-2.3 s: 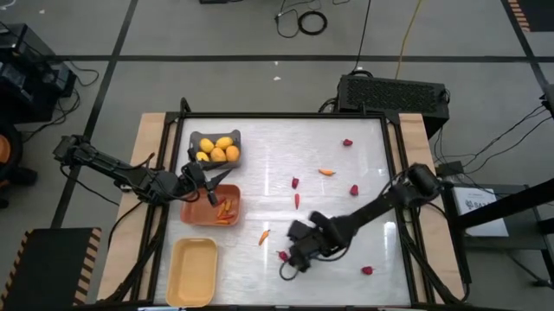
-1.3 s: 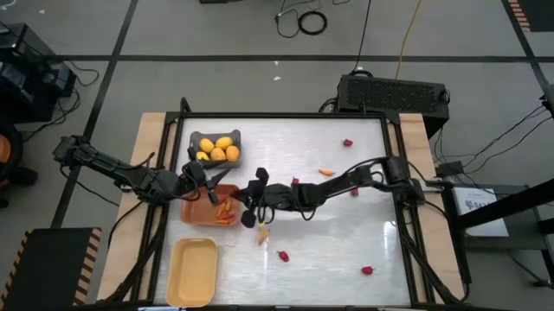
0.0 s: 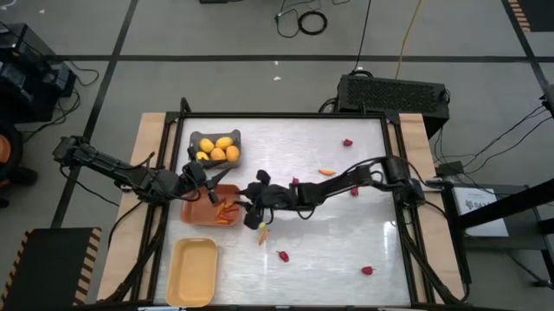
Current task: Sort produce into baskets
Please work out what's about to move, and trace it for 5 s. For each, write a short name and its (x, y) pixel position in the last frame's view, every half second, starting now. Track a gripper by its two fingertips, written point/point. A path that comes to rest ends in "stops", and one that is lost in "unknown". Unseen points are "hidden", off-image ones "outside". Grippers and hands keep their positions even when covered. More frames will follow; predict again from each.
orange toy carrot: (264, 237) (264, 237) (264, 237) (264, 237) (264, 237) (263, 238) (262, 237) (254, 231) (234, 223) (225, 217) (216, 211)
robot's right gripper: (234, 200)/(236, 192) (273, 208)/(275, 201) (294, 217)/(297, 209) (278, 229)/(277, 221) (266, 242)/(263, 234) (263, 244)/(260, 236) (262, 240)/(262, 238) (256, 231)/(256, 231) (235, 222)/(235, 222) (227, 217)/(226, 217) (216, 213)/(216, 212)

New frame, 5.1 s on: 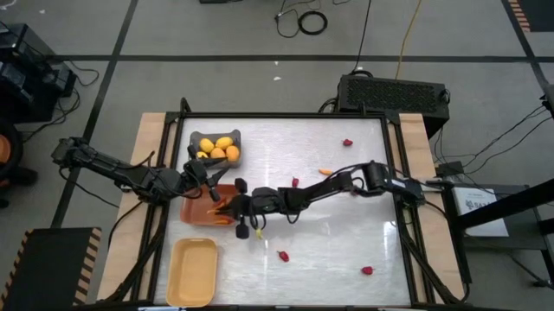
orange toy carrot: (326, 172) hidden hidden hidden hidden hidden hidden (250, 200) (236, 206) (224, 211) (222, 211)
robot's right gripper: (216, 211)/(216, 210) (221, 205)/(222, 197) (264, 196)/(265, 187) (317, 189)/(317, 181) (328, 176)/(330, 169) (326, 176)/(328, 170) (326, 173)/(326, 172) (274, 185)/(274, 185) (236, 210)/(236, 210) (227, 214)/(227, 210) (235, 214)/(235, 208)

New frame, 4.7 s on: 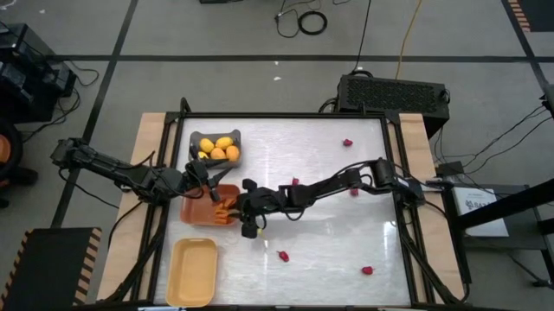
red-orange toy carrot: hidden hidden hidden hidden hidden hidden hidden (261, 204) (236, 204) (225, 202) (220, 200)
robot's right gripper: (227, 215)/(228, 209) (241, 214)/(241, 208) (262, 213)/(262, 207) (291, 200)/(294, 195) (298, 198)/(303, 195) (295, 200)/(300, 198) (295, 205)/(299, 203) (278, 206)/(278, 206) (236, 205)/(236, 205) (224, 203)/(225, 201) (232, 204)/(235, 197)

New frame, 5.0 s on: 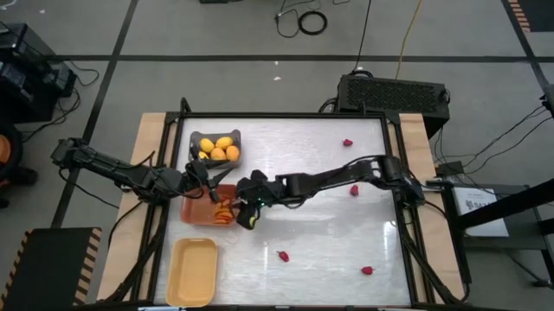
small red pepper: hidden hidden (295, 182) hidden hidden hidden hidden hidden hidden hidden (218, 200)
robot's left gripper: (230, 161)/(234, 168) (233, 164)/(236, 171) (271, 180)/(273, 187) (302, 179)/(308, 190) (287, 167)/(299, 177) (292, 175)/(304, 186) (291, 176)/(302, 187) (292, 179)/(297, 184) (279, 168)/(281, 171) (235, 149)/(238, 153) (213, 159)/(216, 162)
robot's right gripper: (232, 204)/(235, 197) (301, 193)/(304, 186) (335, 196)/(339, 190) (340, 192)/(344, 185) (340, 192)/(343, 185) (337, 193)/(341, 186) (336, 197)/(339, 190) (336, 197)/(339, 190) (334, 200)/(338, 193) (326, 210)/(329, 203) (322, 220)/(325, 213)

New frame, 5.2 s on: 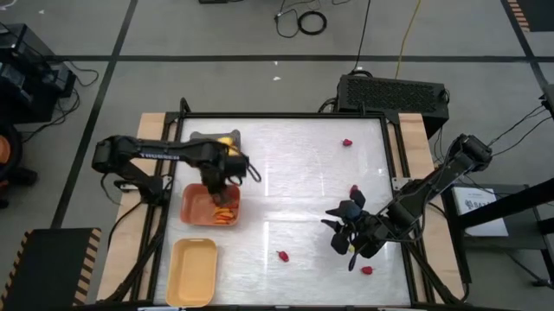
small red pepper: (218, 200) hidden hidden hidden (197, 275) stops
small red pepper: (283, 256) (283, 256) (283, 256) (283, 256) (283, 256) (283, 256) (283, 256) (283, 256) hidden hidden (248, 250)
robot's left gripper: (215, 182)/(217, 186) (198, 233)/(199, 238) (193, 266)/(192, 272) (202, 254)/(201, 268) (255, 258)/(250, 274) (285, 259)/(277, 277) (292, 249)/(282, 266) (290, 248)/(281, 264) (287, 251)/(283, 259) (282, 251)/(280, 255) (213, 253)/(213, 256)

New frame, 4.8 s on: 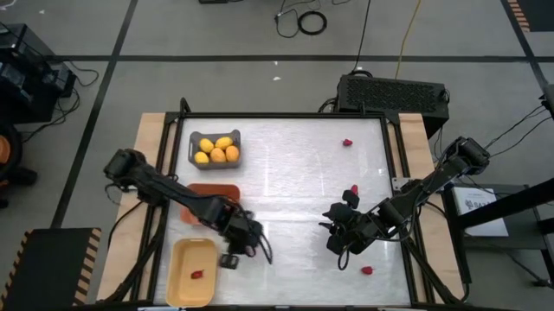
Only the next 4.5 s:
small red pepper: (248, 250) hidden hidden hidden hidden (190, 269) stops
small red pepper: (367, 270) (367, 270) (367, 270) (367, 270) (367, 270) (367, 270) (367, 270) hidden hidden (299, 261)
robot's left gripper: (252, 248)/(251, 251) (186, 256)/(186, 260) (188, 253)/(189, 264) (249, 254)/(246, 267) (265, 236)/(263, 249) (266, 230)/(265, 247) (265, 229)/(263, 247) (264, 229)/(262, 246) (247, 212)/(247, 230) (232, 190)/(233, 207)
robot's right gripper: (320, 223)/(322, 215) (320, 223)/(322, 216) (317, 219)/(319, 211) (336, 248)/(338, 242) (363, 263)/(365, 256) (370, 273)/(369, 259) (368, 276)/(368, 257) (369, 278)/(368, 261) (369, 273)/(369, 268) (329, 265)/(328, 261)

